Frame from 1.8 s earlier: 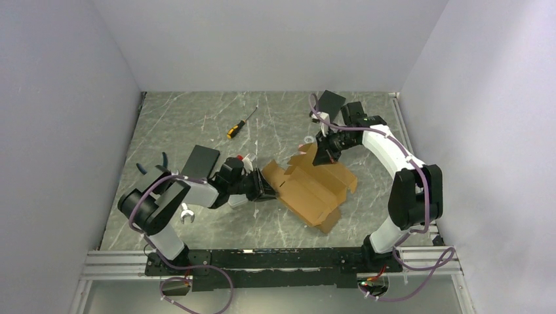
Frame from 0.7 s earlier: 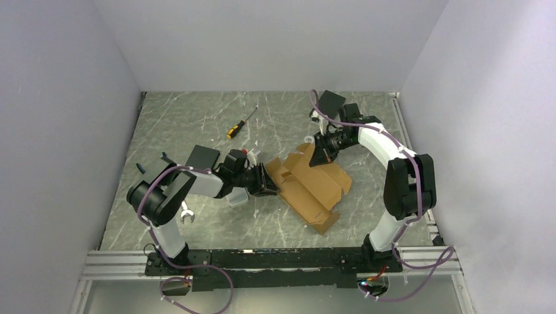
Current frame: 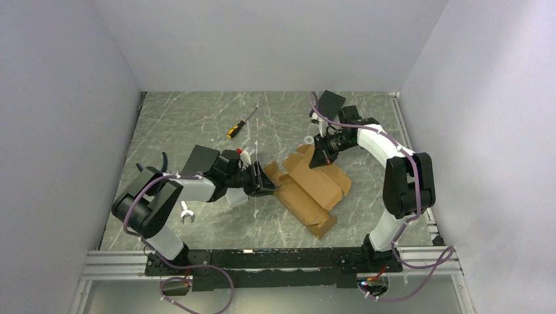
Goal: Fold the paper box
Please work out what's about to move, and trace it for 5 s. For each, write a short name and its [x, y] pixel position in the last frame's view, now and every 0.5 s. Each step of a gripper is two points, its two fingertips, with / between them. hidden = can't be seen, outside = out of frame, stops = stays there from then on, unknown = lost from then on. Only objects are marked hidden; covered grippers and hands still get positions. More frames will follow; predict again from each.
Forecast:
robot's left gripper: [273, 192]/[278, 189] [268, 194]/[274, 190] [255, 191]/[263, 189] [254, 170]/[263, 170] [261, 175]/[262, 175] [262, 177]/[262, 177] [263, 176]/[263, 176] [264, 178]/[264, 178] [268, 180]/[268, 180] [269, 183]/[269, 183] [268, 185]/[270, 185]

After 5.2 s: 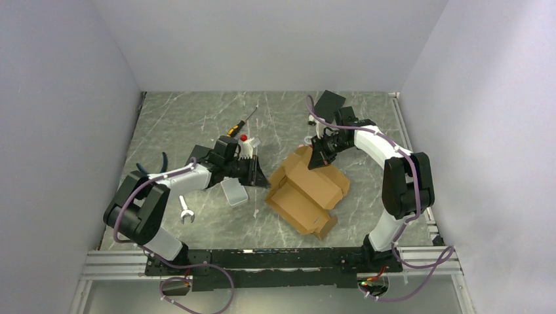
robot's left gripper: [269, 186]/[270, 186] [269, 187]/[273, 187] [269, 188]/[274, 189] [261, 186]/[267, 187] [260, 211]/[262, 211] [268, 203]/[270, 203] [273, 197]/[275, 196] [264, 188]/[267, 187] [243, 176]/[254, 175] [251, 175]/[260, 175] [260, 172]/[260, 172]

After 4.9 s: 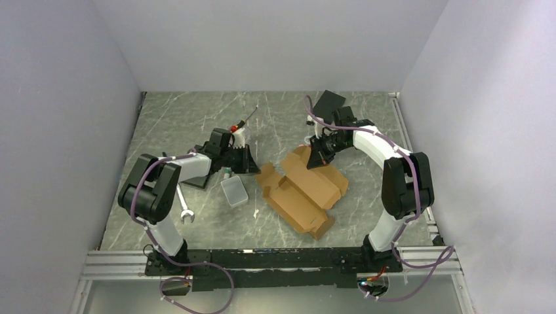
robot's left gripper: [260, 172]/[260, 172] [258, 176]/[258, 176] [263, 178]/[263, 178] [266, 180]/[266, 180] [269, 183]/[269, 183] [270, 182]/[271, 182] [270, 183]/[272, 183] [267, 184]/[271, 184] [265, 181]/[268, 181] [262, 185]/[267, 185] [263, 186]/[269, 185]

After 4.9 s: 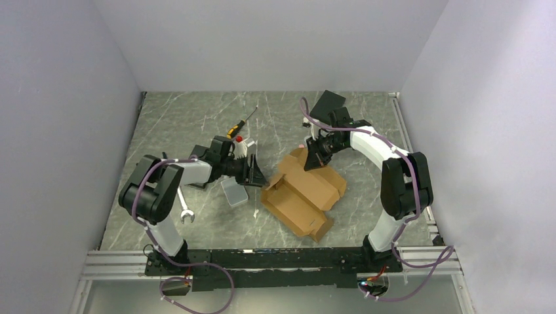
robot's left gripper: [263, 185]/[269, 184] [265, 187]/[271, 186] [266, 188]/[272, 187] [266, 189]/[272, 188] [267, 190]/[273, 188] [268, 189]/[274, 187] [263, 182]/[274, 180] [254, 197]/[267, 196] [264, 205]/[272, 205] [271, 198]/[277, 197] [273, 197]/[279, 195]
robot's right gripper: [304, 169]/[304, 169] [304, 169]/[304, 169] [303, 170]/[304, 168] [304, 166]/[305, 165] [299, 165]/[299, 165] [299, 162]/[299, 162] [305, 154]/[305, 154] [305, 154]/[305, 154] [305, 154]/[305, 154] [304, 156]/[304, 156] [301, 158]/[301, 158]

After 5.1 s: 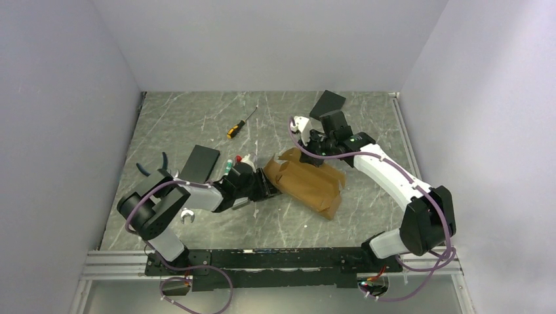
brown cardboard box: [307, 182] [307, 182] [308, 183] [308, 184] [309, 180] [310, 173] [312, 173] stops
robot's left gripper: [273, 194]/[279, 191] [273, 194]/[279, 190] [273, 197]/[279, 194] [272, 201]/[279, 198] [273, 198]/[280, 196] [277, 182]/[283, 179] [271, 187]/[278, 183] [249, 165]/[266, 165] [263, 153]/[274, 155] [273, 154]/[277, 155] [276, 163]/[276, 163]
robot's right gripper: [300, 160]/[300, 160] [300, 160]/[300, 160] [303, 158]/[303, 157] [307, 159]/[307, 159] [309, 154]/[309, 153] [309, 150]/[309, 150] [317, 146]/[317, 146] stops

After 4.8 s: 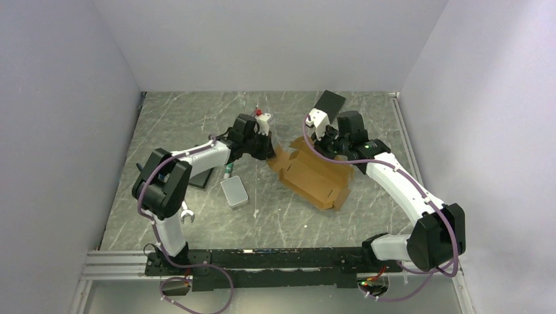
robot's left gripper: [276, 156]/[276, 156] [278, 150]/[278, 150] [276, 147]/[276, 147] [273, 157]/[273, 157] [274, 164]/[274, 164] [273, 172]/[273, 172] [272, 175]/[272, 175] [273, 176]/[273, 176] [275, 180]/[275, 180] stops
robot's right gripper: [315, 148]/[315, 148] [314, 141]/[314, 141] [309, 143]/[309, 143] [305, 154]/[305, 154] [302, 163]/[302, 163] [300, 170]/[300, 170] [299, 171]/[299, 170] [301, 169]/[301, 168] [302, 168]/[302, 168] [305, 163]/[305, 163] [306, 162]/[306, 162]

